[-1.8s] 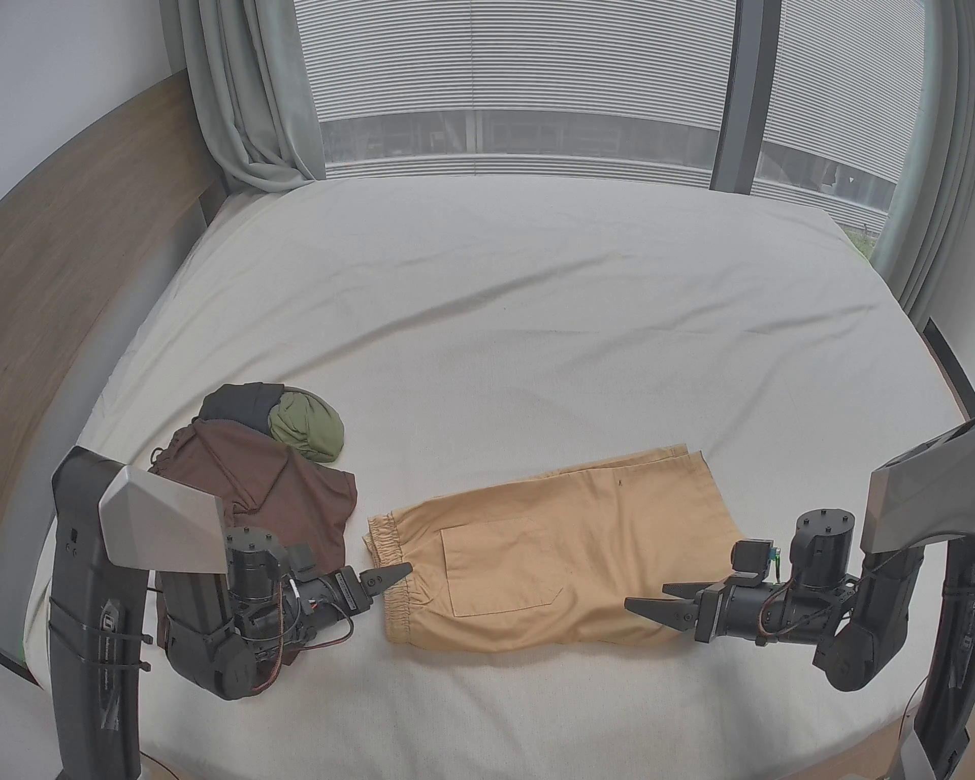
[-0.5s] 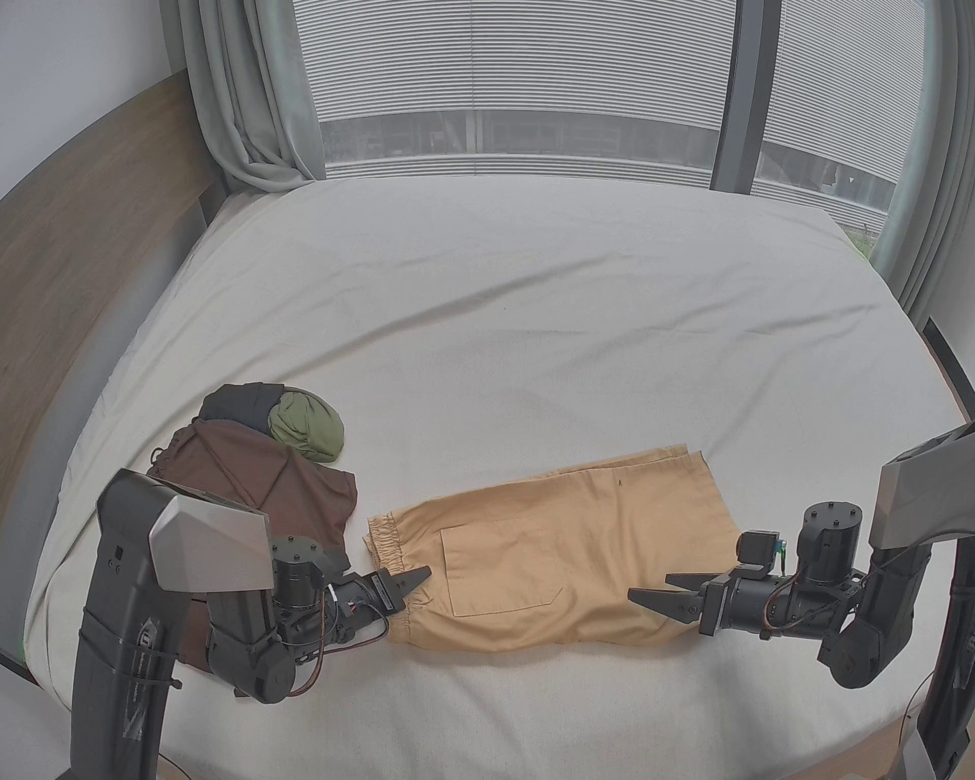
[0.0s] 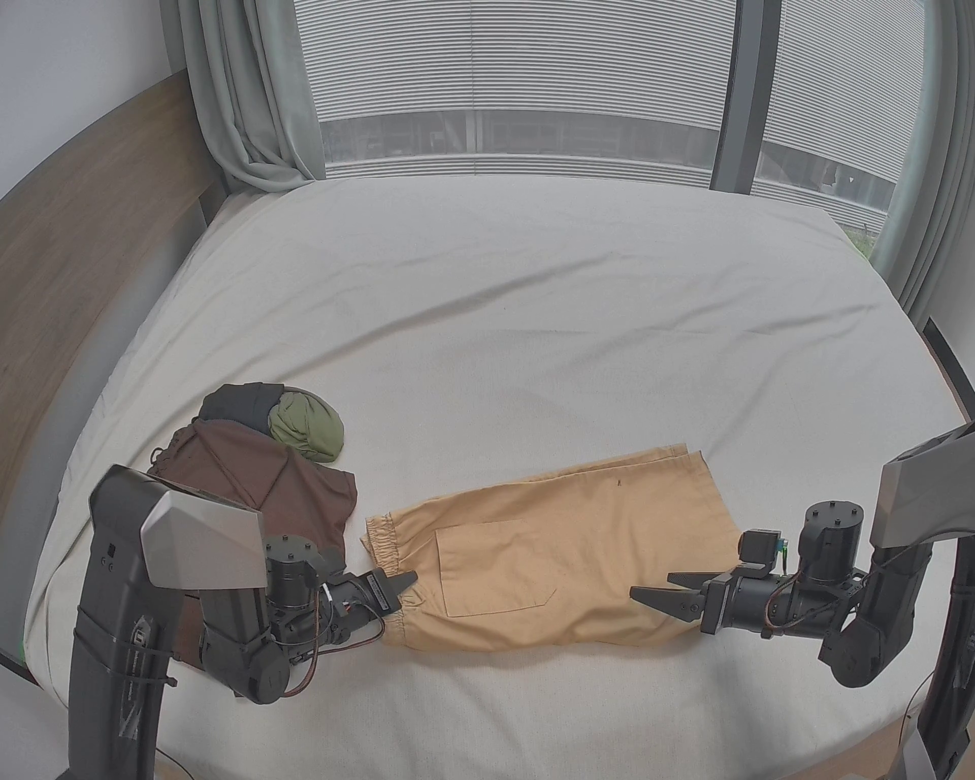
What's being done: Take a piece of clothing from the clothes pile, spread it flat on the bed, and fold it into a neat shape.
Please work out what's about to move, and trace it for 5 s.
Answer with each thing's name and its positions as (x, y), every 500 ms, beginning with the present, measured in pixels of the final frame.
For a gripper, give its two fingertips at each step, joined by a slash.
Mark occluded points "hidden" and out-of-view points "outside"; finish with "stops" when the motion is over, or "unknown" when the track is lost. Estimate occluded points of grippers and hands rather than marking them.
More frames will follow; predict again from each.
tan shorts: (565, 559) (553, 559) (516, 567) (495, 568) (498, 566) (518, 563) (545, 564) (567, 566) (576, 568) (579, 573) (582, 576)
robot's left gripper: (407, 576)/(413, 574) (395, 566)/(401, 563) (354, 559)/(358, 556) (325, 553)/(329, 549) (342, 539)/(346, 535) (402, 517)/(407, 513) (463, 520)/(468, 517) (517, 517)/(523, 514) (571, 535)/(577, 532) (582, 542)/(592, 537) (556, 541)/(598, 517)
robot's right gripper: (634, 587)/(671, 573) (633, 590)/(670, 575) (630, 594)/(668, 579) (629, 595)/(667, 580) (629, 595)/(667, 580) (631, 591)/(669, 576) (634, 583)/(671, 569) (640, 548)/(677, 541) (652, 518)/(687, 516) (660, 500)/(694, 502) (660, 501)/(694, 502)

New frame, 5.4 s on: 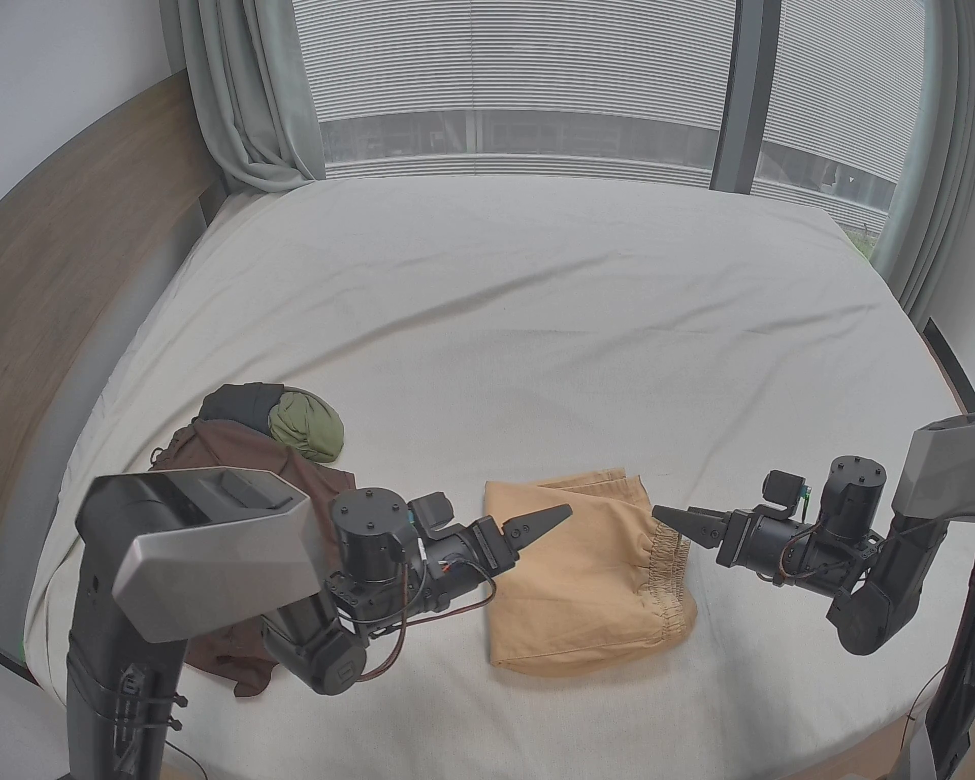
tan shorts: (583, 576) (583, 576) (583, 576) (583, 576) (583, 576) (583, 576) (583, 576) (582, 576) (582, 575) (577, 568) (570, 558)
robot's left gripper: (524, 534)/(567, 509) (411, 521)/(446, 499) (308, 496)/(327, 476) (280, 512)/(317, 534) (281, 541)/(320, 590) (283, 549)/(323, 597) stops
robot's right gripper: (657, 507)/(691, 507) (652, 515)/(686, 514) (647, 525)/(682, 523) (649, 536)/(685, 533) (660, 576)/(699, 569) (658, 596)/(698, 591) (645, 611)/(685, 606) (624, 616)/(665, 612) (632, 614)/(654, 612) (629, 615)/(639, 614) (616, 568)/(624, 567)

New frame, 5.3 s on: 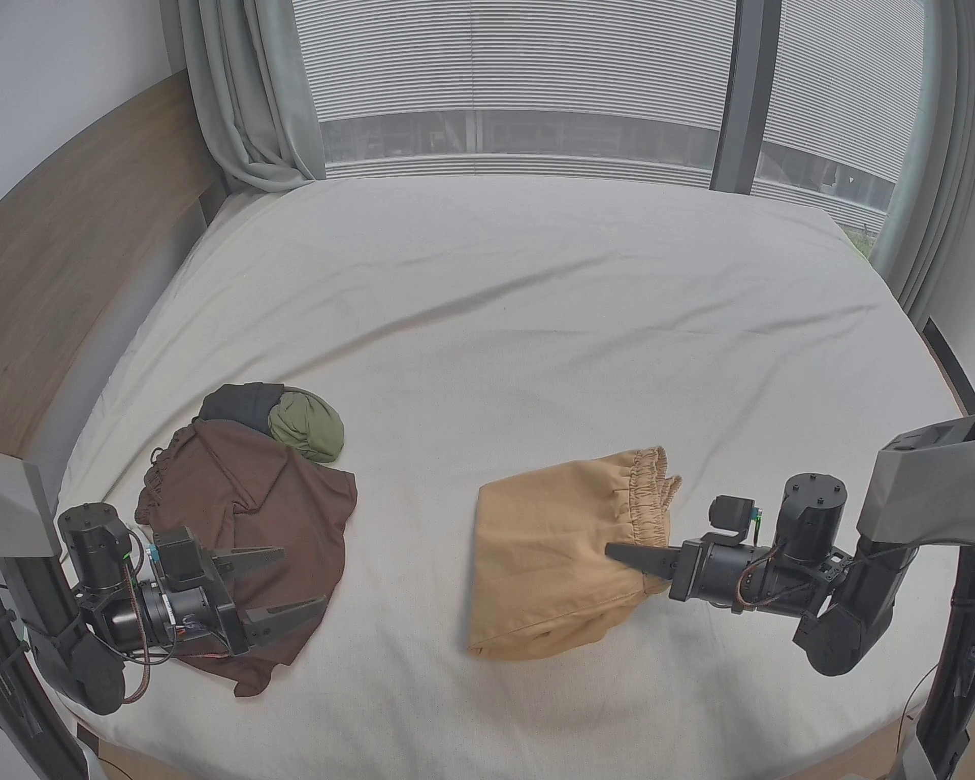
tan shorts: (565, 551) (555, 531) (544, 510) (526, 463) (519, 449) (512, 438) (506, 432) (500, 427) (513, 454) (521, 472) (521, 474)
robot's right gripper: (610, 545)/(618, 544) (600, 516)/(607, 515) (585, 478)/(592, 478) (561, 423)/(568, 427) (549, 403)/(557, 407) (541, 400)/(549, 404) (530, 344)/(538, 349) (527, 387)/(535, 390) (560, 474)/(568, 476) (568, 493)/(581, 496) (591, 467)/(625, 479)

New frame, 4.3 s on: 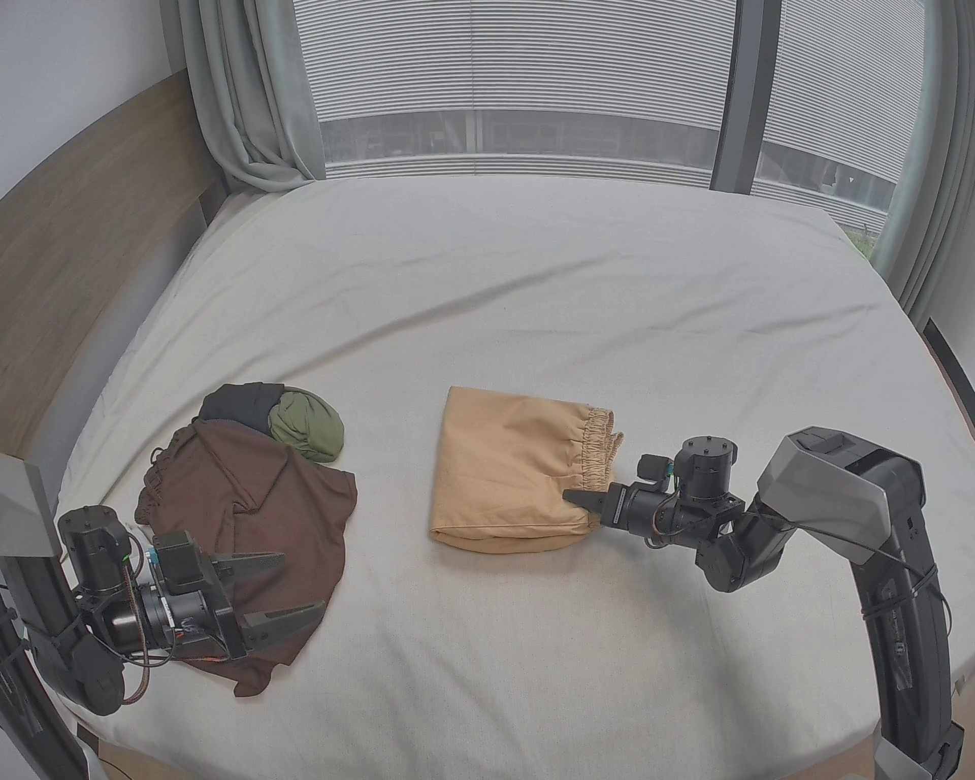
robot's left gripper: (283, 556)/(320, 605) (283, 555)/(320, 604) (279, 553)/(316, 601) (279, 553)/(315, 600) (279, 555)/(315, 602) (278, 556)/(314, 603) (302, 555)/(333, 612) (340, 566)/(366, 648) (311, 568)/(334, 677) (267, 610)/(290, 734) (205, 721)/outside
robot's right gripper: (568, 491)/(576, 493) (569, 481)/(603, 491) (610, 438)/(643, 451) (561, 440)/(598, 449) (554, 479)/(592, 486) (560, 477)/(596, 486) (643, 396)/(681, 402) (779, 410)/(816, 402) (849, 487)/(876, 453) (902, 561)/(925, 500) (905, 678)/(939, 598)

